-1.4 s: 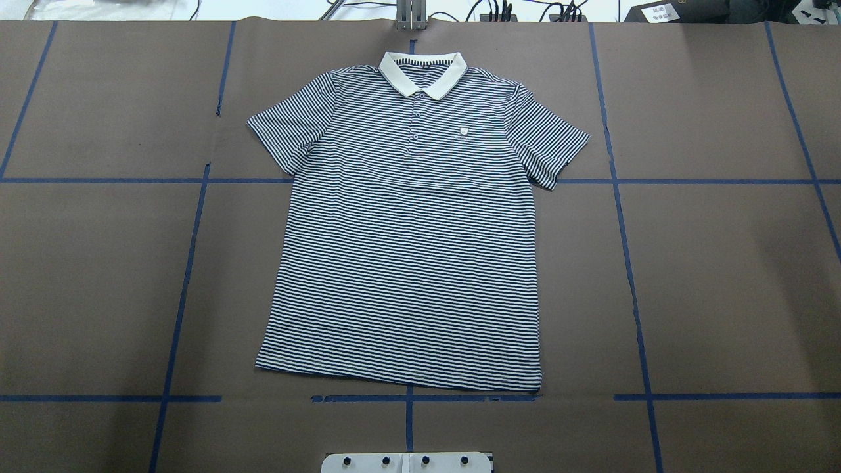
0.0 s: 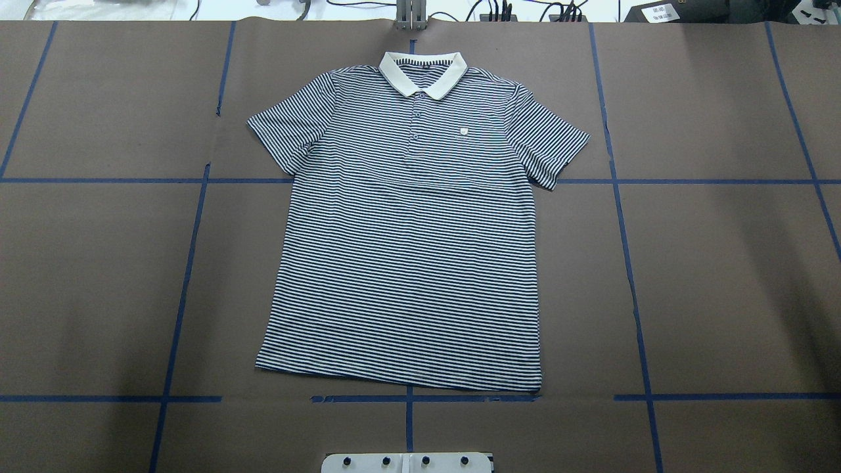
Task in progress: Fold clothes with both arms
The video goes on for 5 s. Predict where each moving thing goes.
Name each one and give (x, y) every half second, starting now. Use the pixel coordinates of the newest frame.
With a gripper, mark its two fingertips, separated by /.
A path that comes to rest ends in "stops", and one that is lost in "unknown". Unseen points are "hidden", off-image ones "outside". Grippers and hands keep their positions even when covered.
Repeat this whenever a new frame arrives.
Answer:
robot's right gripper: outside outside (711, 103)/(756, 97) (604, 127)/(633, 127) (578, 141)/(600, 142) (575, 141)/(596, 142) (576, 140)/(591, 140) (574, 129)/(574, 129) (520, 113)/(520, 113) (466, 109)/(466, 109) (449, 118)/(460, 120)

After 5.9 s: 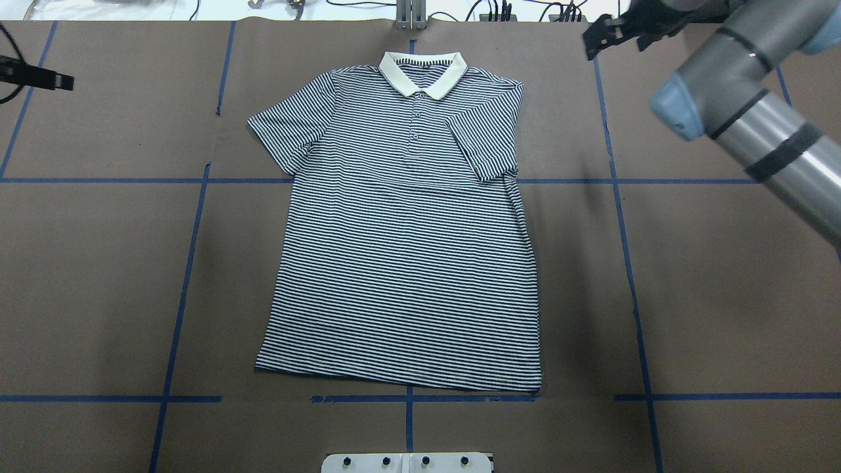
robot's left gripper: (33, 72)/(73, 84) (151, 74)/(186, 78) (214, 95)/(245, 96) (238, 106)/(265, 106) (243, 112)/(265, 111) (247, 117)/(267, 116) (260, 118)/(261, 118) (281, 103)/(281, 103) (335, 97)/(336, 97) (368, 113)/(379, 111) (358, 118)/(400, 116)
robot's right gripper: (590, 57)/(637, 49) (703, 51)/(746, 39) (710, 51)/(753, 39) (711, 52)/(754, 40) (711, 52)/(754, 40) (711, 53)/(754, 41) (711, 53)/(754, 41) (711, 53)/(754, 41) (711, 53)/(754, 41) (711, 53)/(755, 41) (692, 58)/(737, 49)

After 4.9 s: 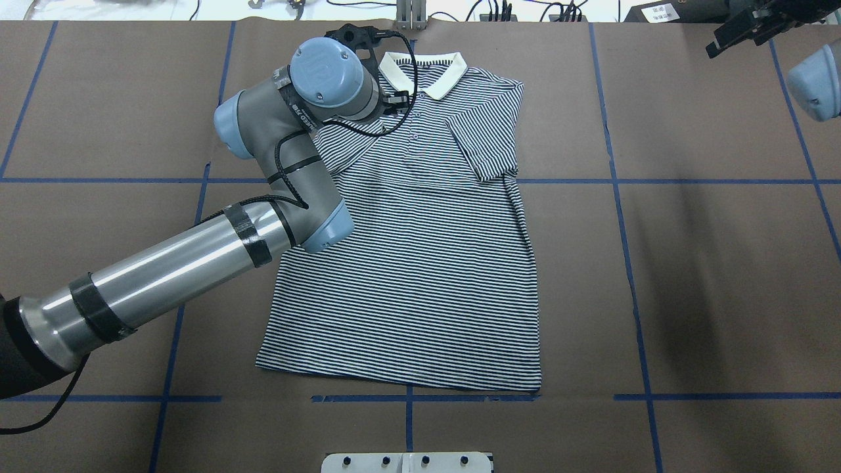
robot's left gripper: (364, 115)/(399, 112) (325, 137)/(372, 137) (271, 220)/(319, 222) (260, 324)/(304, 320) (251, 343)/(288, 340) (256, 353)/(288, 351) (261, 356)/(287, 355) (277, 355)/(278, 355) (287, 355)/(288, 355) (295, 355)/(296, 354) (296, 354)/(297, 354)
robot's right gripper: (705, 54)/(749, 44) (611, 111)/(660, 112) (502, 247)/(551, 255) (487, 313)/(535, 321) (487, 315)/(536, 323) (487, 315)/(536, 323) (488, 313)/(537, 321) (490, 320)/(536, 328) (505, 344)/(539, 352) (512, 362)/(542, 368) (518, 366)/(543, 371)

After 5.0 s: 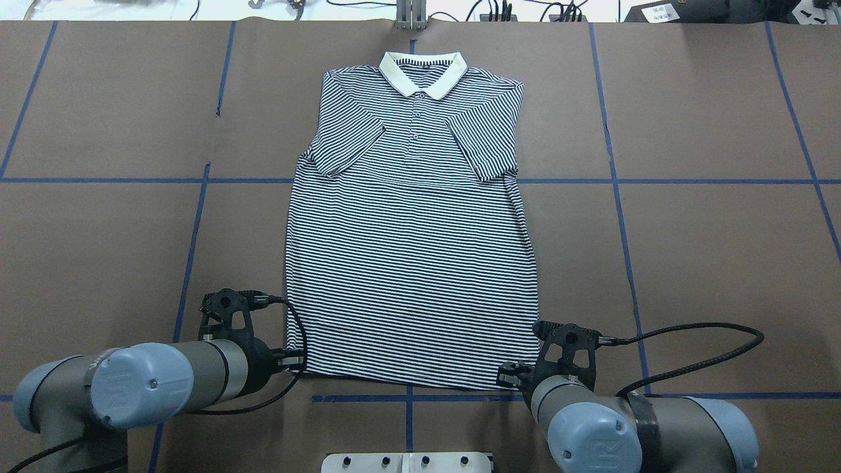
striped polo shirt: (413, 230) (413, 230) (413, 230) (416, 242) (420, 275) (420, 279) (415, 234) (410, 212) stops
robot's left gripper: (296, 354)/(297, 354) (296, 354)/(297, 354) (297, 354)/(298, 354) (297, 355)/(298, 355) (263, 383)/(265, 383) (254, 340)/(256, 340) (252, 198)/(253, 198) (279, 138)/(280, 138) (283, 130)/(284, 130) (285, 134)/(286, 134) (263, 141)/(300, 144)
robot's right gripper: (519, 366)/(543, 371) (523, 368)/(540, 372) (528, 371)/(534, 372) (539, 366)/(539, 366) (599, 381)/(600, 381) (596, 351)/(597, 351) (573, 202)/(573, 202) (541, 144)/(541, 144) (527, 129)/(527, 129) (520, 137)/(526, 137) (528, 117)/(560, 114)

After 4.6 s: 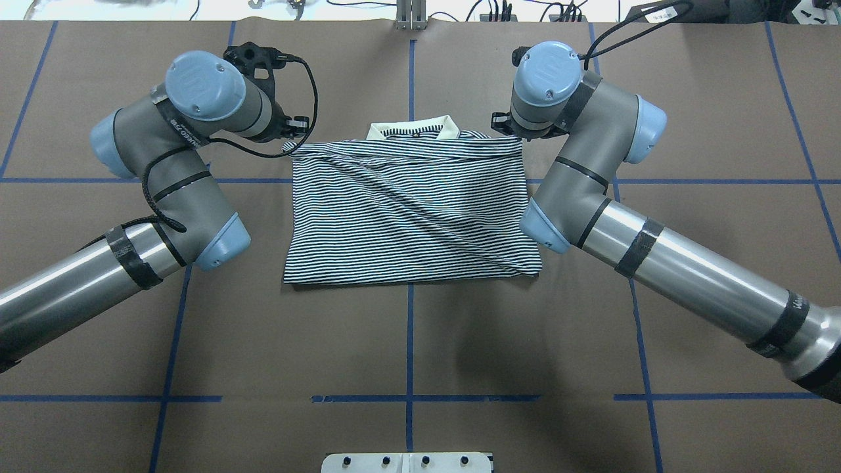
striped polo shirt: (411, 206) (411, 206) (411, 206) (411, 206) (411, 206) (400, 205) (370, 194) (334, 170) (324, 158) stops
robot's left gripper: (283, 134)/(290, 134) (257, 147)/(301, 150) (262, 234)/(304, 233) (287, 267)/(308, 265) (292, 274)/(305, 273) (286, 267)/(287, 267) (225, 177)/(225, 177) (223, 89)/(224, 89) (211, 76)/(221, 78) (197, 78)/(239, 91) (196, 78)/(239, 92)
robot's right gripper: (520, 136)/(528, 136) (532, 114)/(571, 110) (548, 116)/(596, 109) (551, 117)/(598, 110) (553, 118)/(600, 112) (554, 119)/(601, 112) (555, 119)/(603, 113) (556, 119)/(604, 113) (548, 121)/(595, 116) (473, 119)/(517, 127) (416, 128)/(445, 141)

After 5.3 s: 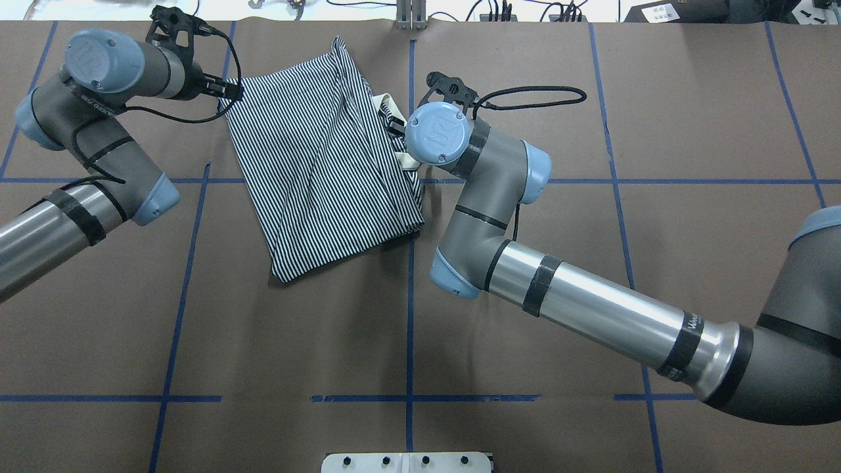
striped polo shirt: (325, 159) (325, 159) (325, 159) (351, 170) (381, 182) (413, 209) stops
robot's right gripper: (410, 138)/(435, 151) (411, 148)/(433, 159) (417, 151)/(419, 152) (451, 171)/(453, 172) (498, 226)/(500, 227) (506, 242)/(513, 245) (486, 251)/(529, 255) (455, 294)/(507, 287) (448, 311)/(481, 293) (452, 318)/(475, 302) (457, 324)/(474, 310)

